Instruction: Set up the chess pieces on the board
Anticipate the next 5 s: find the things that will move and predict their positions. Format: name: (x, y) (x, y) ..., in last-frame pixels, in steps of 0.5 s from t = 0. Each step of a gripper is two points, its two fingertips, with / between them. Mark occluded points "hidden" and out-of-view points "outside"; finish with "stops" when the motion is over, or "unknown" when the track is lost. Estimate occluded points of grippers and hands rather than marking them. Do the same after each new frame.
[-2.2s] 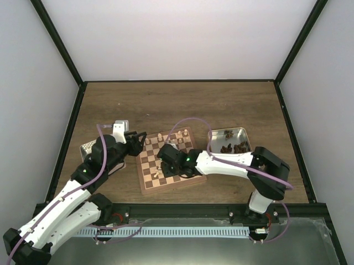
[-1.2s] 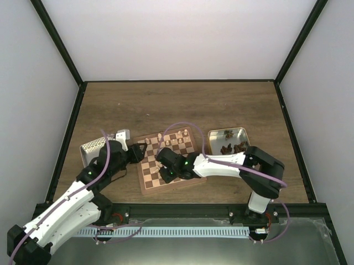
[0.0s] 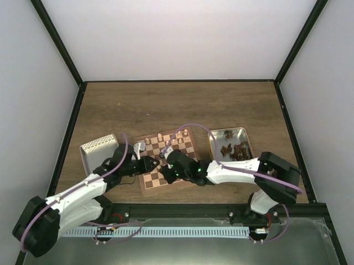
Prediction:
tall light chess piece: (159, 168) (159, 166) (158, 165) (159, 161) (159, 155) (160, 150) (160, 141) (158, 137) (158, 135) (163, 136) hidden
left gripper: (159, 161)/(158, 165) (159, 160)/(157, 165) (158, 159)/(155, 165) (157, 155)/(155, 161) (158, 149)/(156, 154) (159, 143)/(157, 148) (159, 134)/(157, 139) (157, 130)/(156, 136) (157, 130)/(155, 135) (156, 130)/(153, 138) (152, 131)/(149, 141)
right gripper: (160, 170)/(167, 182) (162, 169)/(169, 181) (163, 167)/(170, 180) (164, 164)/(172, 178) (163, 160)/(172, 174) (162, 155)/(173, 171) (164, 147)/(173, 164) (159, 140)/(163, 146) (159, 137)/(161, 140) (164, 137)/(166, 140) (172, 145)/(174, 149)

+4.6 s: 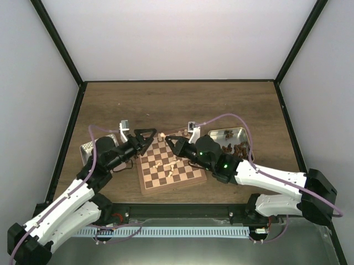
tall light chess piece: (164, 136) hidden hidden hidden hidden hidden hidden hidden hidden hidden (172, 136)
left gripper: (155, 130)/(153, 139) (151, 131)/(148, 141) (146, 132)/(144, 143) (146, 132)/(143, 144) (146, 132)/(144, 144) (146, 132)/(144, 144) (145, 131)/(143, 142) (144, 130)/(143, 142) (144, 130)/(143, 142) (144, 131)/(143, 142) (147, 135)/(145, 145)
right gripper: (165, 137)/(167, 140) (173, 147)/(176, 151) (181, 156)/(184, 163) (180, 156)/(183, 163) (179, 156)/(182, 163) (179, 156)/(182, 163) (170, 140)/(174, 144) (165, 135)/(169, 136) (165, 136)/(170, 138) (166, 136)/(170, 138) (166, 132)/(171, 135)

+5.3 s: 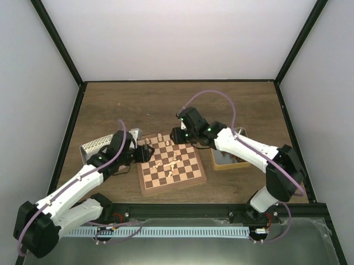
light wooden pawn: (155, 166) hidden hidden hidden (155, 173) (156, 169) (156, 169) (156, 170) (155, 171) (155, 172) hidden
left gripper: (154, 149)/(152, 155) (154, 156)/(153, 162) (155, 162)/(154, 167) (153, 158)/(152, 163) (152, 154)/(151, 160) (150, 153)/(146, 157) (150, 152)/(144, 155) (148, 152)/(143, 155) (148, 154)/(145, 159) (154, 164)/(152, 170) (156, 169)/(154, 175)
right gripper: (171, 135)/(174, 142) (169, 141)/(172, 148) (167, 146)/(171, 153) (167, 148)/(171, 154) (167, 151)/(170, 155) (168, 152)/(171, 156) (168, 153)/(171, 157) (168, 155)/(171, 159) (168, 157)/(171, 161) (171, 151)/(174, 156) (171, 151)/(174, 156)

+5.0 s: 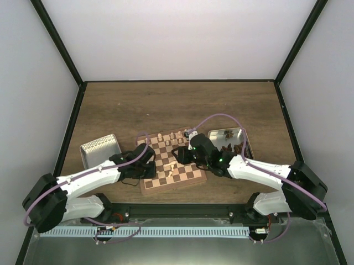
left gripper: (155, 169)/(154, 175) (158, 168)/(156, 174) (158, 164)/(157, 169) (159, 159)/(158, 163) (160, 157)/(159, 160) (161, 157)/(160, 160) (161, 157)/(159, 161) (147, 149)/(146, 157) (132, 141)/(132, 154) stops
right gripper: (171, 151)/(174, 156) (167, 157)/(170, 161) (163, 157)/(167, 161) (161, 157)/(163, 161) (160, 156)/(162, 160) (160, 156)/(162, 158) (160, 156)/(161, 158) (157, 153)/(160, 155) (154, 149)/(158, 153) stops

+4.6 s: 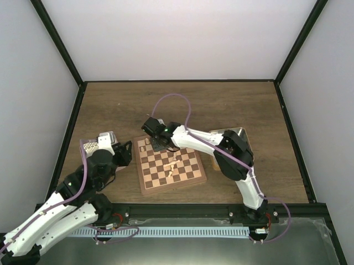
light wooden pawn: (170, 174) (170, 174) (170, 174) hidden hidden hidden hidden (154, 144) (158, 137) (160, 136) hidden
left gripper: (131, 142)/(131, 155) (132, 142)/(132, 155) (137, 144)/(137, 156) (148, 149)/(146, 160) (155, 152)/(152, 162) (150, 150)/(148, 161) (147, 149)/(146, 159) (151, 145)/(148, 153) (157, 142)/(155, 147) (157, 136)/(159, 140) (150, 139)/(151, 145)
right gripper: (153, 148)/(157, 151) (152, 148)/(157, 150) (155, 152)/(160, 155) (162, 164)/(166, 168) (165, 173)/(168, 178) (159, 175)/(164, 180) (156, 164)/(160, 168) (154, 139)/(155, 142) (158, 131)/(160, 135) (159, 130)/(161, 134) (162, 139)/(164, 144)

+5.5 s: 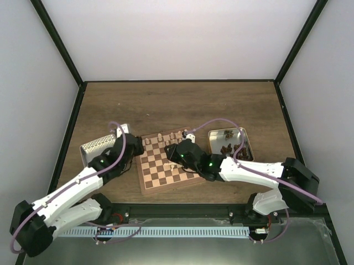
light wooden pawn: hidden hidden (153, 126) (160, 130) stops
left gripper: (143, 144)/(143, 150) (147, 127)/(144, 131) (151, 115)/(146, 117) (155, 122)/(150, 124) (148, 125)/(143, 127) (133, 131)/(126, 134) (134, 134)/(127, 136) (134, 137)/(127, 139) stops
right gripper: (165, 148)/(168, 155) (170, 146)/(172, 155) (176, 144)/(178, 155) (181, 143)/(182, 155) (182, 144)/(184, 156) (184, 145)/(186, 156) (185, 144)/(187, 157) stops

